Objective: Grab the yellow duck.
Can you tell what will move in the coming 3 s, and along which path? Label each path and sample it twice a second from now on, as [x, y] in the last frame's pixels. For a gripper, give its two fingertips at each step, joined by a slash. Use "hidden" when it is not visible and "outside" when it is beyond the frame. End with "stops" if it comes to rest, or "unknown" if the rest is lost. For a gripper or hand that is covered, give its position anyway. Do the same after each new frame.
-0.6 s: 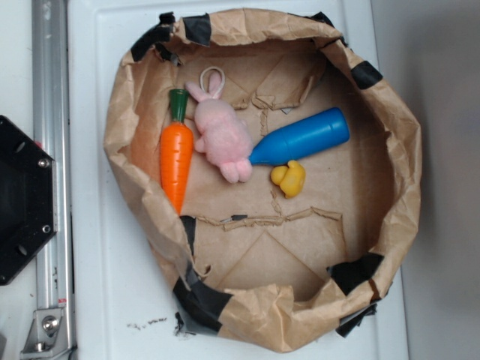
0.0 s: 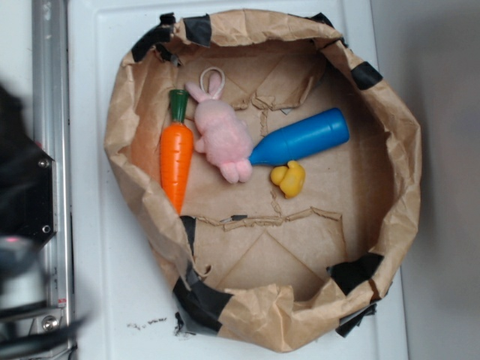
blue plastic bottle: [303, 138] [303, 138] [303, 138] [303, 138] [305, 132] [307, 124] [308, 119]
black robot gripper: outside outside [289, 113]/[278, 181] [291, 116]/[280, 182] [294, 121]/[283, 189] [299, 128]/[287, 197] [301, 131]/[289, 202]

